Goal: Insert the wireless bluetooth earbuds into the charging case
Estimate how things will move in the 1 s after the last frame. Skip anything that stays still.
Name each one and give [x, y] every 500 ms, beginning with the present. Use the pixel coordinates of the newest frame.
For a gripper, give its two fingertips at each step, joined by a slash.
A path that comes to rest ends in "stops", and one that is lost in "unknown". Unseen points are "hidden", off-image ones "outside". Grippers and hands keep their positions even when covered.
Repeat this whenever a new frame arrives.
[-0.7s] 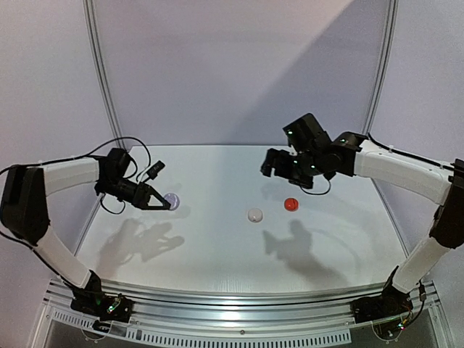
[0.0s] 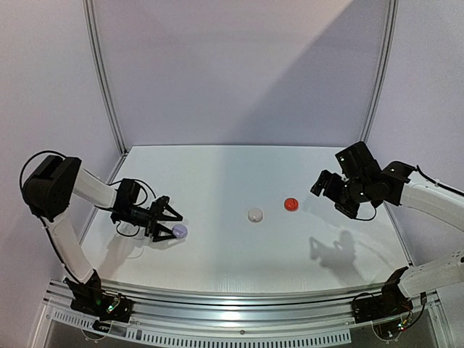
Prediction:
round purple charging case: [180, 231] [158, 230] [148, 231]
robot's left gripper: [175, 235]/[181, 219] [143, 221]/[161, 208] [107, 170]/[128, 168]
robot's right gripper: [312, 189]/[336, 206] [315, 181]/[340, 198] [329, 173]/[354, 189]

